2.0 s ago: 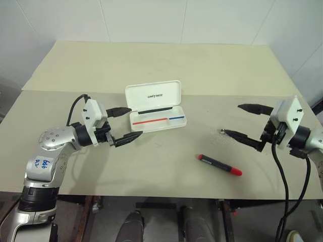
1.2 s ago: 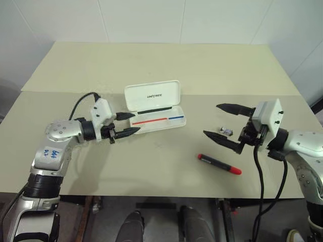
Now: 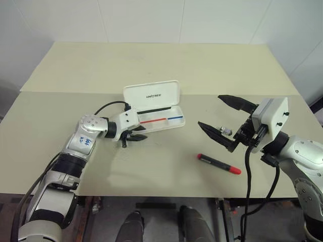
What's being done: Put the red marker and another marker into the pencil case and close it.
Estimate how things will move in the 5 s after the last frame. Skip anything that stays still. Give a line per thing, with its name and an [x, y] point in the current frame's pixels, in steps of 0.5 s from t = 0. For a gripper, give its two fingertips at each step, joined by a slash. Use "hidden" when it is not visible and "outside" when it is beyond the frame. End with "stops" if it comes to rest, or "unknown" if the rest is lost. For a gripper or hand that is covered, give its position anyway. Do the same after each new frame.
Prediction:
white pencil case: [155, 107] [157, 112] [169, 132] [166, 131] stops
black marker with red cap: [220, 164] [220, 164] [219, 167] [217, 172] [217, 175] [217, 175] [217, 174] [217, 174] [216, 169] [205, 149] [178, 139]
left gripper: [146, 129]/[148, 137] [149, 134]/[150, 139] [153, 154]/[154, 158] [150, 154]/[151, 158] [149, 149]/[149, 157] [142, 134]/[141, 161] [141, 132]/[140, 161] [141, 130]/[140, 159] [142, 127]/[141, 156] [134, 127]/[134, 155] [130, 125]/[133, 152]
right gripper: [218, 96]/[198, 122] [218, 107]/[201, 133] [222, 118]/[208, 144] [223, 115]/[208, 141] [220, 115]/[205, 141] [226, 133]/[213, 156] [222, 164]/[211, 187] [219, 164]/[211, 179] [214, 164]/[210, 172] [203, 144]/[200, 151] [174, 134]/[173, 141]

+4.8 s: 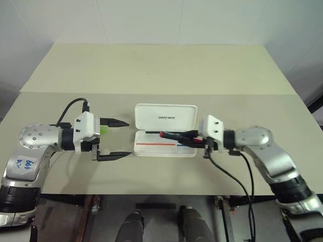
black marker with red cap: [183, 139] [170, 138] [164, 137] [164, 136] [166, 136] stops
green highlighter: [90, 136] hidden hidden [90, 136] [90, 136] [90, 136] [90, 136] [95, 139] [114, 139] [141, 141] [158, 144]
left gripper: [130, 125]/[132, 153] [131, 124]/[134, 152] [133, 123]/[137, 151] [131, 123]/[135, 150] [117, 125]/[124, 149] [99, 128]/[108, 148] [81, 130]/[93, 146] [86, 138]/[94, 147] [106, 138]/[111, 146] [133, 139]/[135, 148] [150, 140]/[152, 150]
right gripper: [179, 134]/[178, 142] [167, 134]/[166, 141] [160, 128]/[159, 140] [173, 114]/[169, 138] [187, 107]/[179, 135] [195, 106]/[184, 133] [203, 104]/[189, 131] [204, 100]/[190, 127] [204, 99]/[190, 126] [204, 103]/[189, 129] [209, 108]/[192, 133]

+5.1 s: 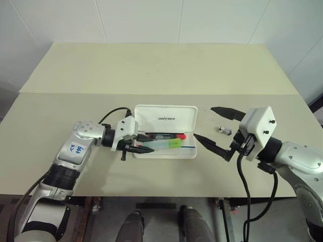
green highlighter: [161, 145] [160, 147] [157, 150] [157, 155] stops
small gray eraser: [226, 131] [226, 131] [226, 131] [226, 131] [226, 131] [224, 130] [224, 130] [218, 133] [203, 142] [188, 151] [186, 154]
left gripper: [153, 140]/[154, 151] [152, 142]/[152, 152] [151, 145]/[150, 154] [153, 145]/[151, 157] [154, 128]/[152, 152] [156, 113]/[155, 143] [156, 110]/[155, 141] [155, 111]/[155, 142] [154, 114]/[155, 143] [153, 116]/[155, 144] [150, 117]/[153, 144]
right gripper: [210, 108]/[193, 134] [214, 106]/[195, 132] [216, 104]/[196, 130] [215, 104]/[195, 129] [227, 124]/[213, 143] [230, 120]/[220, 137] [223, 125]/[217, 133] [213, 130]/[210, 135] [199, 138]/[195, 144] [184, 147]/[181, 153] [183, 138]/[179, 154]

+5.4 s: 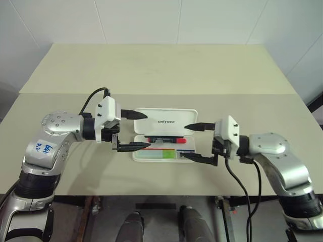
white pencil case: [166, 135] [166, 135] [166, 135] [166, 135] [167, 136] [167, 142] [166, 149] stops
left gripper: [148, 117]/[151, 144] [141, 125]/[143, 138] [132, 115]/[133, 118] [131, 110]/[132, 112] [134, 112]/[135, 115] [139, 119]/[140, 122] [147, 139]/[147, 141] [155, 149]/[155, 151] [154, 130]/[154, 133] [145, 112]/[148, 123] [134, 107]/[140, 132]
right gripper: [184, 127]/[180, 153] [205, 121]/[196, 147] [211, 119]/[200, 144] [212, 116]/[201, 140] [212, 114]/[200, 139] [212, 114]/[199, 138] [212, 113]/[198, 137] [212, 112]/[198, 136] [212, 111]/[197, 135] [216, 110]/[201, 134] [224, 107]/[209, 132]

